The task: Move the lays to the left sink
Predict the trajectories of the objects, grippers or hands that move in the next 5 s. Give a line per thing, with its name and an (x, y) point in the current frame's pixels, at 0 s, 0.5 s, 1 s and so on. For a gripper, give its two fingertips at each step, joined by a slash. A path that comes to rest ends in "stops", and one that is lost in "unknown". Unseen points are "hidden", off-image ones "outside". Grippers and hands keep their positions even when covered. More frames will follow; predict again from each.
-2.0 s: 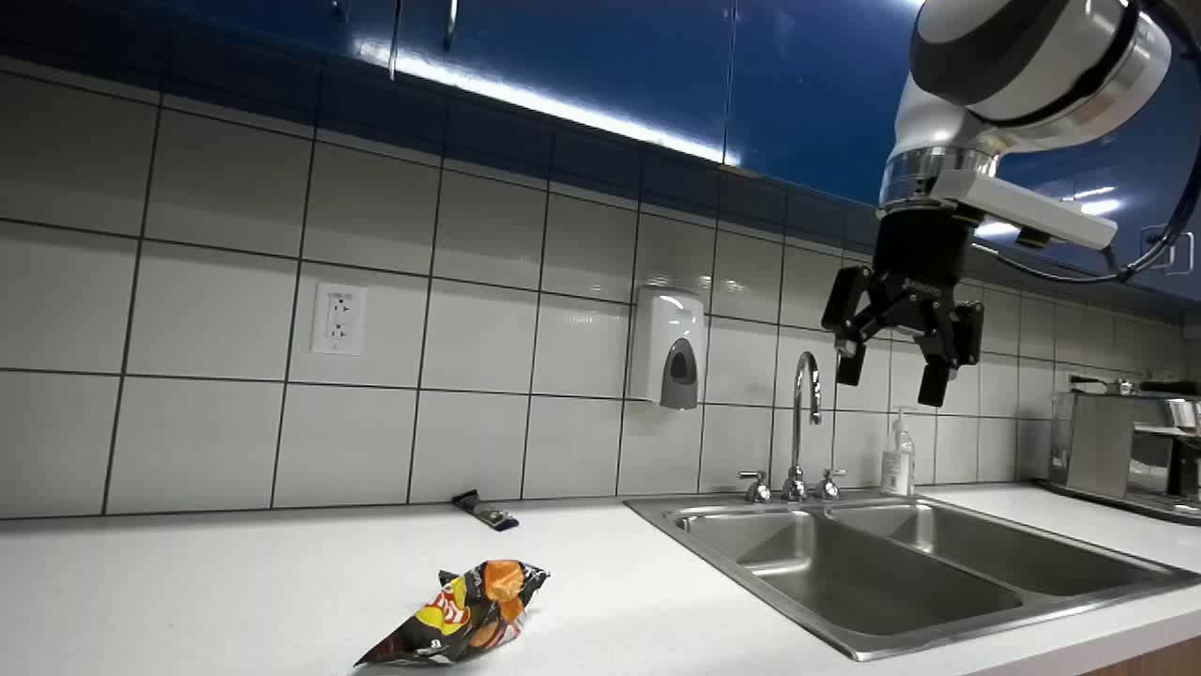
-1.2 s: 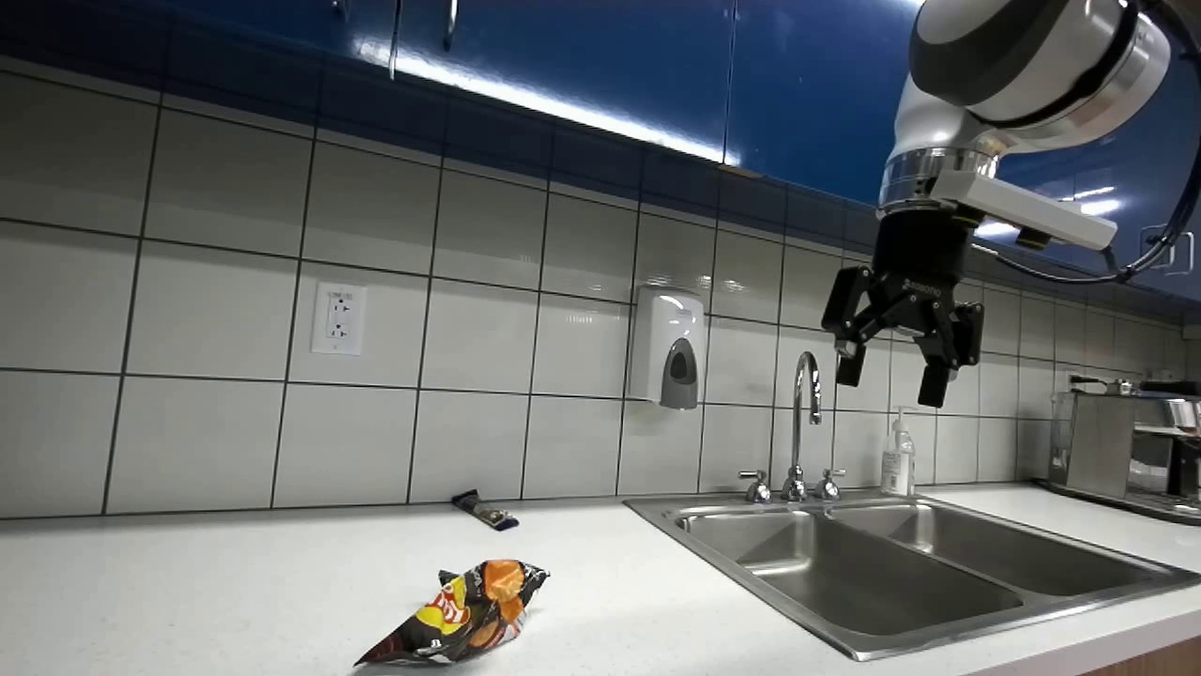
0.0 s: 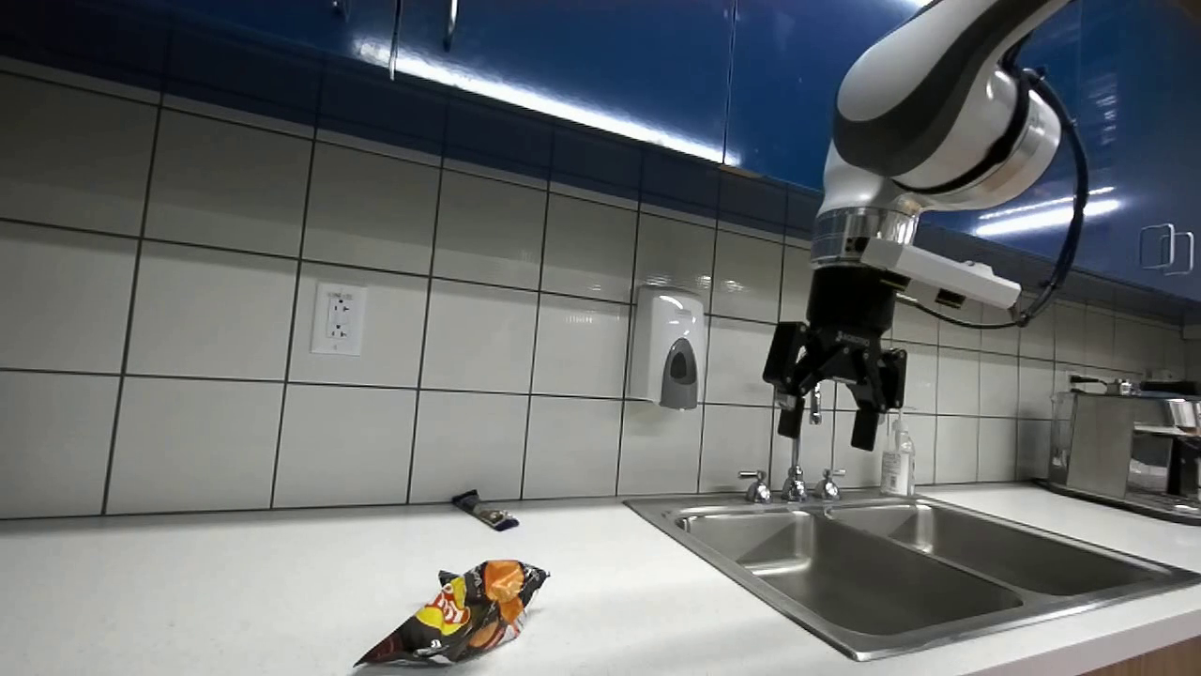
gripper: (855, 447)/(791, 438) (789, 460)/(728, 455) (747, 470)/(687, 466) (696, 477)/(629, 474) (636, 490)/(565, 487) (586, 508)/(515, 504) (550, 499)/(477, 496) (546, 508)/(467, 508) (533, 523)/(450, 525) (522, 559)/(434, 562) (518, 584)/(428, 589)

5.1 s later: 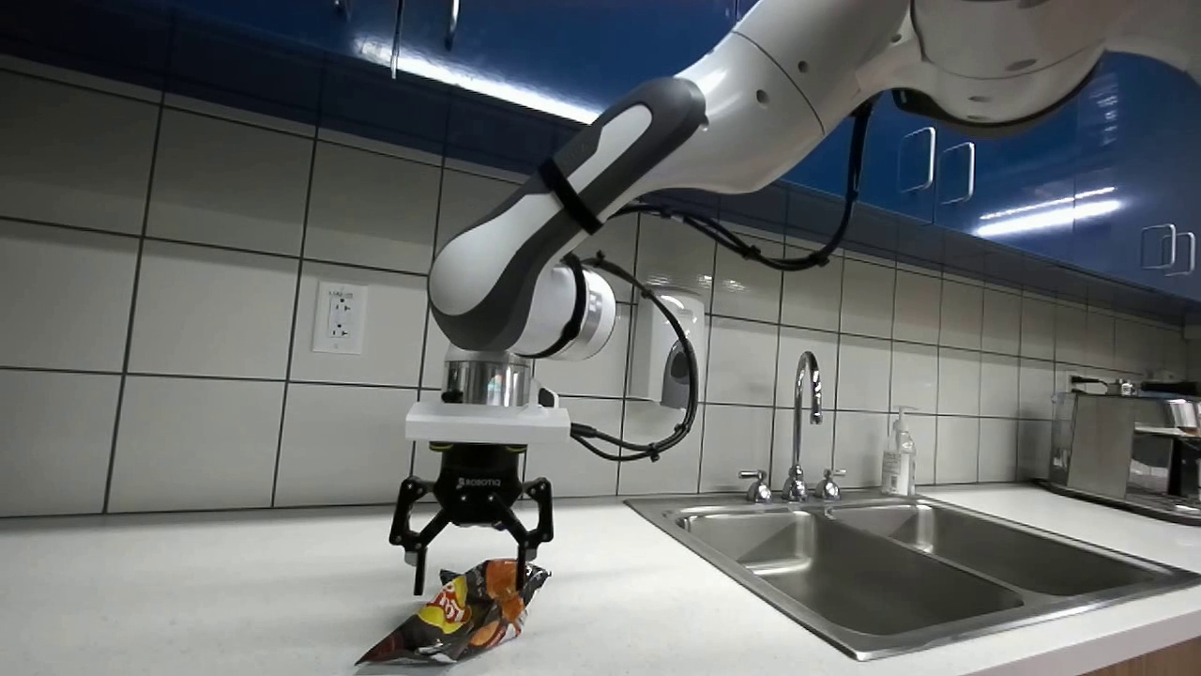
black Lay's chip bag: (463, 614) (462, 616) (460, 623) (478, 604) (562, 541) (655, 512) (768, 508) (847, 507) (909, 520) (946, 551) (953, 572)
gripper: (516, 585)/(426, 590) (484, 599)/(437, 602) (460, 601)/(460, 601) (478, 582)/(477, 582) (560, 523)/(559, 523) (650, 497)/(650, 497) (764, 493)/(763, 493) (849, 492)/(848, 492) (905, 505)/(904, 504) (941, 540)/(941, 540) (949, 559)/(949, 559)

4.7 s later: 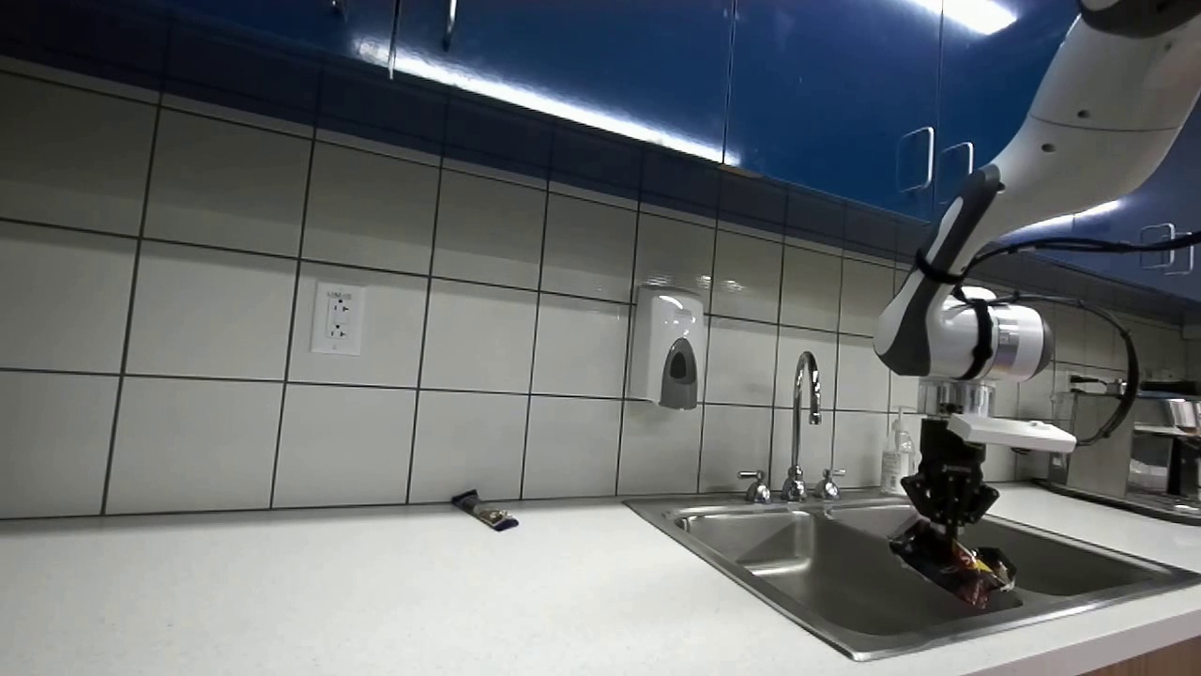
black Lay's chip bag: (955, 565) (952, 578) (915, 574) (899, 585) (891, 603) (884, 616) (880, 622) stops
gripper: (947, 551)/(946, 551) (944, 565)/(943, 565) (905, 559)/(904, 559) (889, 578)/(889, 578) (884, 597)/(884, 597) (888, 611)/(887, 611) (892, 612)/(884, 612) (908, 600)/(871, 600) (888, 530)/(842, 531) (885, 502)/(835, 503) (886, 505)/(831, 505)

